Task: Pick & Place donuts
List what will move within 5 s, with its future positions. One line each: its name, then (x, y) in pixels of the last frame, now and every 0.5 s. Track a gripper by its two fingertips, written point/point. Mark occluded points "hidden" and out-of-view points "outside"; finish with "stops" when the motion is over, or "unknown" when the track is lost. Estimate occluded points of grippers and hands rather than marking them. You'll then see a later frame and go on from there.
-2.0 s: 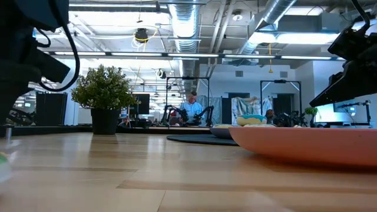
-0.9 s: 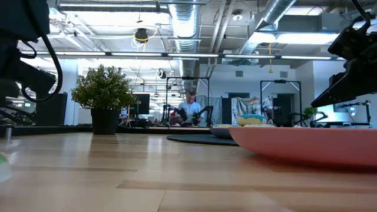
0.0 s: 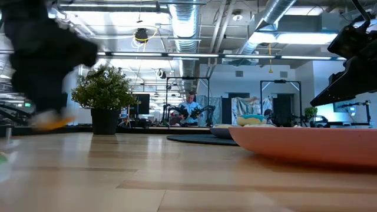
small white-frosted donut: (52, 120) (173, 48) (241, 51) (285, 88) (329, 126) hidden hidden hidden hidden hidden hidden
robot's left gripper: (53, 128)/(60, 124) (176, 59)/(182, 41) (244, 59)/(255, 44) (336, 100)/(366, 88) (339, 142)/(376, 138) (341, 142)/outside (321, 101)/(356, 81) (218, 54)/(218, 53) (143, 45)/(143, 45) (130, 27)/(129, 25) (143, 50)/(132, 39)
robot's right gripper: (318, 100)/(311, 104) (317, 100)/(311, 104) (317, 99)/(310, 103) (315, 96)/(309, 101) (315, 95)/(308, 100) (315, 95)/(308, 100) (315, 95)/(308, 100) (315, 95)/(309, 101) (315, 95)/(309, 101) (314, 95)/(309, 101) (302, 99)/(302, 102)

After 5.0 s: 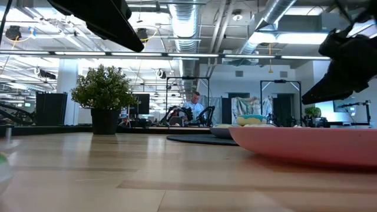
robot's left gripper: (143, 50)/(132, 39) (149, 53)/(139, 43) (148, 53)/(141, 42) (138, 55)/(126, 36) (138, 56)/(127, 36) (141, 59)/(123, 35) (118, 56)/(92, 10) (128, 45)/outside (95, 81)/(48, 58) (44, 108)/outside (32, 129)/outside
robot's right gripper: (302, 99)/(302, 102) (286, 91)/(286, 91) (292, 67)/(292, 67) (300, 55)/(300, 55) (304, 59)/(304, 59) stops

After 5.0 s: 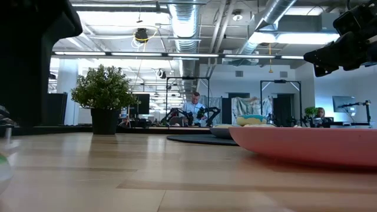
small green-frosted donut: (1, 167) (1, 167) (108, 124) (216, 81) (295, 86) (315, 110) (312, 121) hidden hidden hidden hidden
robot's left gripper: (32, 129)/outside outside outside (209, 103)/(230, 93) (289, 95)/(316, 78) (328, 122)/(371, 109) (302, 134)/(340, 126) (295, 125)/(337, 108) (227, 94)/(242, 87) (74, 50)/(73, 50) outside

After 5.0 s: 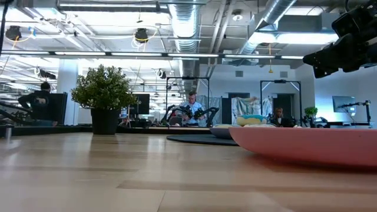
large light-blue-frosted donut: hidden hidden hidden hidden hidden hidden hidden (121, 77) (247, 21) (239, 97) (227, 110)
robot's left gripper: outside outside outside outside outside outside outside (76, 97)/(80, 90) (240, 42)/(244, 30) (231, 104)/(237, 100) (218, 113)/(224, 111)

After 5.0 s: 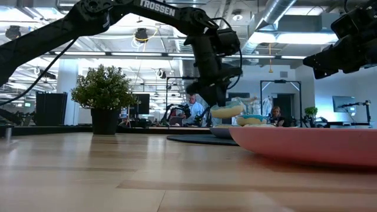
large light-blue-frosted donut: (227, 110) (226, 113) (226, 117) stops
robot's left gripper: (218, 113)/(224, 111) (215, 113)/(222, 112) (215, 118)/(224, 117) (217, 107)/(228, 104) (208, 72)/(218, 71) (183, 89)/(186, 97) (162, 93)/(165, 96) (125, 91)/(125, 84) (134, 62)/(128, 55) (138, 64)/(136, 62) (116, 42)/(116, 42)

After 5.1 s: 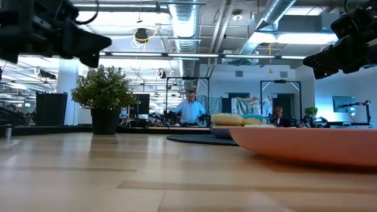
robot's left gripper: (112, 41)/(112, 41) (100, 59)/(100, 59) (96, 53)/(96, 53) (98, 56)/(98, 56) stops

